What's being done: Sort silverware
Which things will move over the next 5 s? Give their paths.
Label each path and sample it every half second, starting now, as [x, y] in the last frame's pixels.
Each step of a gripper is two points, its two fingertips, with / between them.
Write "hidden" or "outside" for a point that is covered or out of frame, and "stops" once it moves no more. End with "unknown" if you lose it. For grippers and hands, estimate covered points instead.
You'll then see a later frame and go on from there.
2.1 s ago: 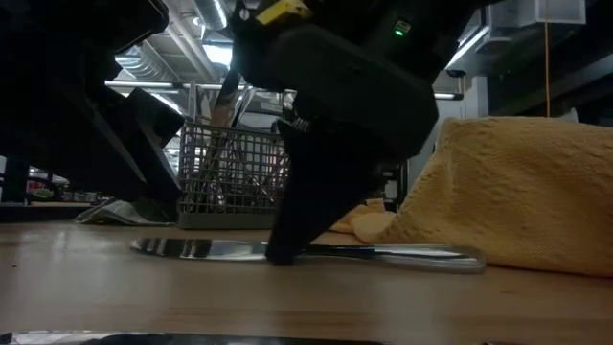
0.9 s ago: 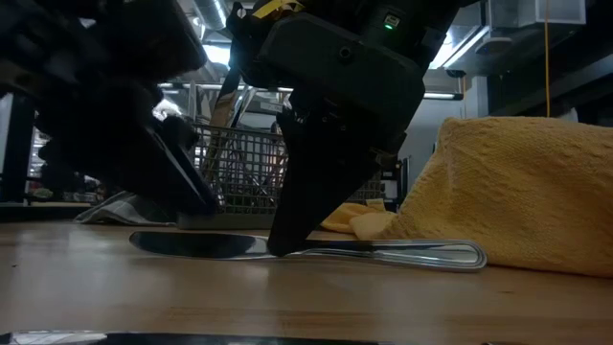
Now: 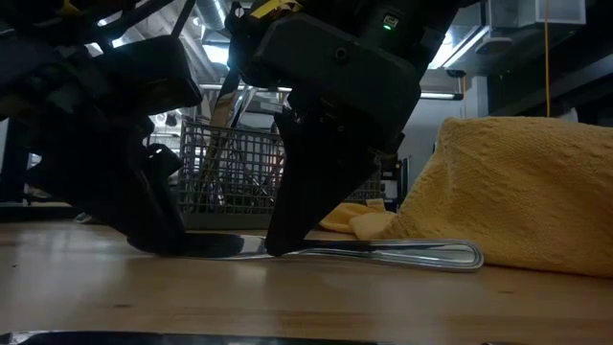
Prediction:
table knife with rounded handle: [306, 250] [294, 246] [270, 219] [245, 193] [213, 76] [203, 37] [193, 37] [183, 40] [176, 55] [185, 54] [187, 43]
robot's left gripper: [177, 252]/[164, 254] [168, 253]/[167, 253] [159, 253]/[158, 253] [133, 147]/[133, 147] [147, 10]/[147, 10] outside outside outside outside [159, 29]/[159, 29] outside
robot's right gripper: [280, 265]/[282, 263] [278, 264]/[281, 262] [285, 274]/[291, 268] [303, 119]/[307, 126] [340, 75]/[341, 78] [361, 92]/[360, 91] stops

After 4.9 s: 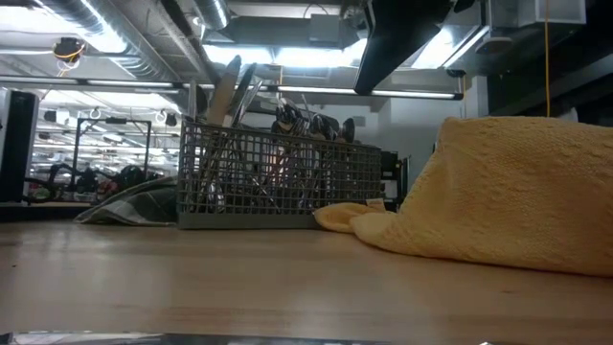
table knife with rounded handle: [188, 41] [182, 52] [177, 63] [189, 107] [203, 130] [200, 132] [196, 130] stops
table knife with flat handle: [306, 340] [306, 340] [306, 340] [306, 340] [306, 340] [306, 340] [306, 340] [311, 339] [321, 337] [331, 334] [335, 334]
robot's left gripper: outside outside outside [184, 47]/[184, 47] [208, 85]/[207, 85] [212, 88]/[204, 88] [199, 51]/[193, 49] [184, 22]/[177, 16] outside outside outside
robot's right gripper: [359, 95]/[358, 93] [360, 95]/[358, 93] [360, 95]/[358, 93] [360, 95]/[358, 93] [360, 95]/[358, 93] [363, 96]/[361, 95] [377, 96]/[373, 99] [407, 110]/[400, 122] [492, 136]/[456, 161] outside outside

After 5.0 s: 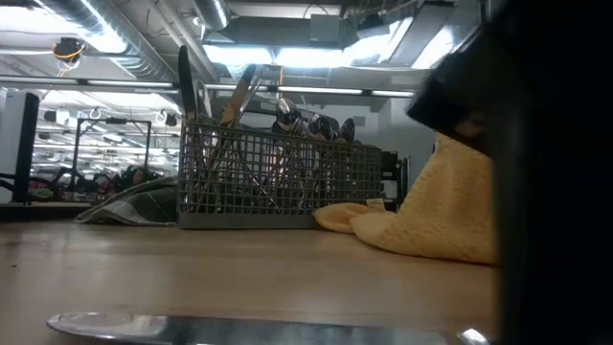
table knife with flat handle: [335, 334] [335, 334] [314, 339] [331, 323] [346, 292] [311, 275] [284, 263] [284, 263] [284, 263] [284, 263] [277, 264]
robot's left gripper: outside outside outside outside outside outside outside outside outside [93, 115]/[79, 119] [88, 150]/[65, 152]
robot's right gripper: outside [526, 327]/[470, 296] outside outside [330, 306]/[332, 299] [266, 254]/[270, 250] [248, 241]/[253, 238] [238, 193]/[244, 196] [240, 198]/[246, 201] [230, 195]/[246, 203] [240, 262]/[258, 260]

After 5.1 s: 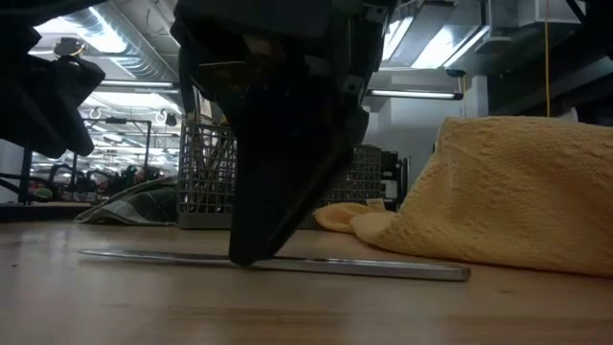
table knife with flat handle: [275, 265] [275, 265] [270, 261] [265, 258] [260, 256] stops
robot's left gripper: [89, 151]/[65, 152] [89, 148]/[64, 148] [88, 145]/[63, 145] [90, 128]/[64, 123] [79, 72]/[48, 56] [64, 53]/[30, 32] [61, 68]/[28, 51] [45, 81]/[9, 66] outside outside outside
robot's right gripper: [238, 261]/[257, 259] [246, 271]/[263, 265] [249, 294]/[256, 289] [238, 283]/[244, 281] [219, 239]/[226, 237] [233, 242]/[239, 241] [234, 243]/[240, 242] [225, 239]/[243, 243] [221, 238]/[239, 241] [222, 241]/[239, 242] [230, 250]/[248, 250]

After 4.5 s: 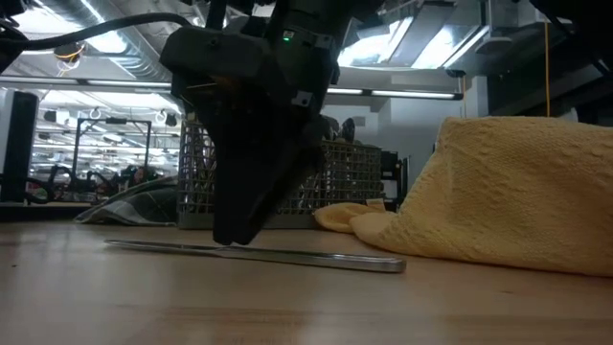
table knife with flat handle: [256, 255] [257, 256] [259, 257] [261, 259] [270, 258] [261, 256] [251, 254] [243, 250] [234, 247] stops
robot's right gripper: [222, 241]/[239, 242] [230, 250]/[248, 250] [228, 254]/[247, 253] [237, 267]/[255, 264] [244, 265]/[249, 263] [239, 263]/[244, 262] [222, 234]/[227, 235] [204, 204]/[210, 205] [207, 205]/[217, 208] [222, 229]/[237, 230] [228, 258]/[242, 254]

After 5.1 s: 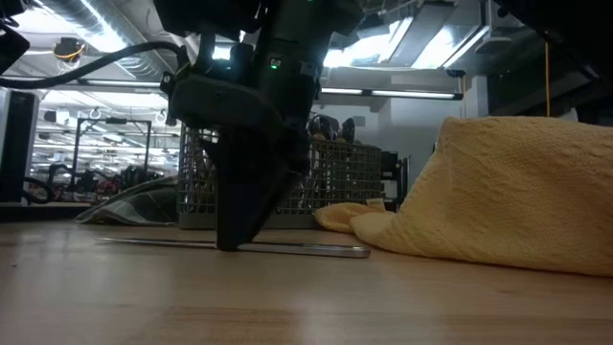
table knife with flat handle: [233, 246] [234, 243] [236, 241] [235, 237] [234, 234] [236, 234] [237, 233] [239, 233] [240, 233] [241, 236] [242, 238]
robot's left gripper: outside outside outside outside outside outside [105, 119]/[86, 116] [163, 194]/[151, 205] [187, 219]/[180, 230] [181, 239]/[181, 239] [181, 236]/[177, 241]
robot's right gripper: [228, 258]/[242, 253] [236, 259]/[240, 257] [231, 248]/[235, 247] [226, 233]/[230, 233] [229, 229]/[233, 229] [230, 228]/[234, 228] [231, 228]/[235, 228] [232, 228]/[235, 228] [234, 228]/[238, 228] [244, 229]/[247, 229] [245, 230]/[251, 229]

